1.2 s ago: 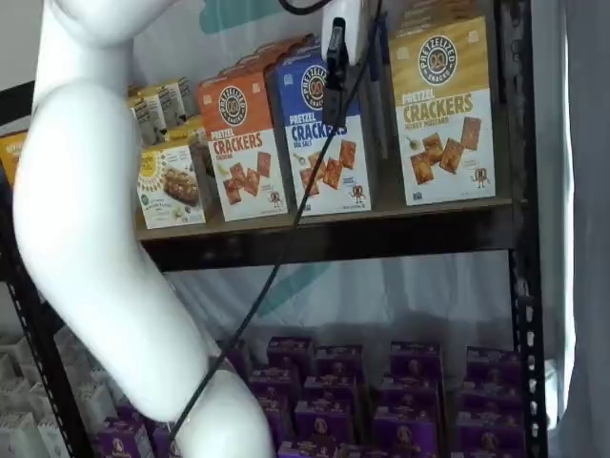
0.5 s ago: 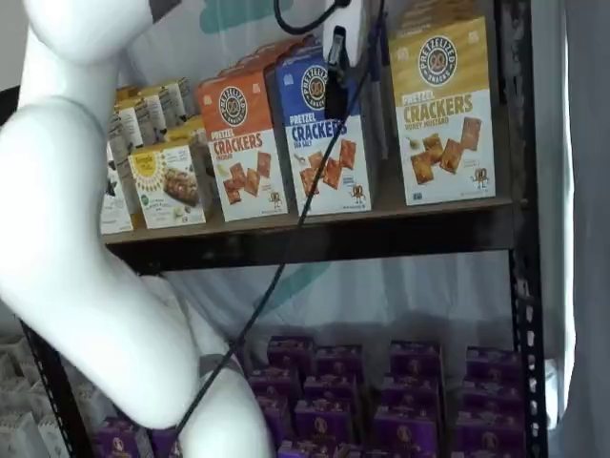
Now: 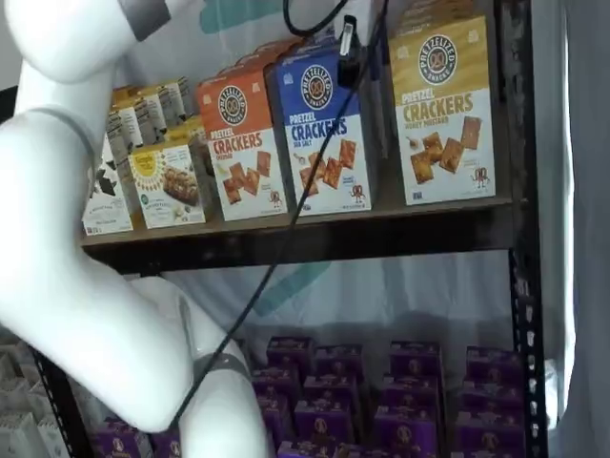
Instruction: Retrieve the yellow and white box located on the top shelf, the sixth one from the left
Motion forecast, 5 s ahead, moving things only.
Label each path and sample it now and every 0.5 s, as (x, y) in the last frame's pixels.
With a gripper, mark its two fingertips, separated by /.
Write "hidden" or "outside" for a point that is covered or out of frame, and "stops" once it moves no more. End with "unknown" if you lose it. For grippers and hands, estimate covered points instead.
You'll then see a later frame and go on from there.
gripper: (348, 87)/(355, 76) (370, 68)/(375, 61) (393, 64)/(396, 58) (403, 67)/(406, 61) (409, 69)/(412, 63) (413, 71)/(415, 64) (414, 73)/(416, 67) (414, 76)/(416, 70) stops

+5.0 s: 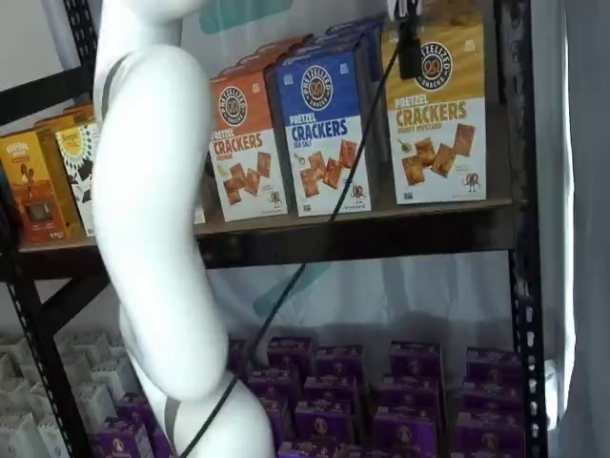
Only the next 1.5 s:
yellow and white cracker box: (437, 114) (421, 125) (405, 136) (390, 147)
gripper: (411, 77)/(413, 73) (394, 87)/(396, 82) (376, 96)/(380, 91) (359, 106)/(363, 100)

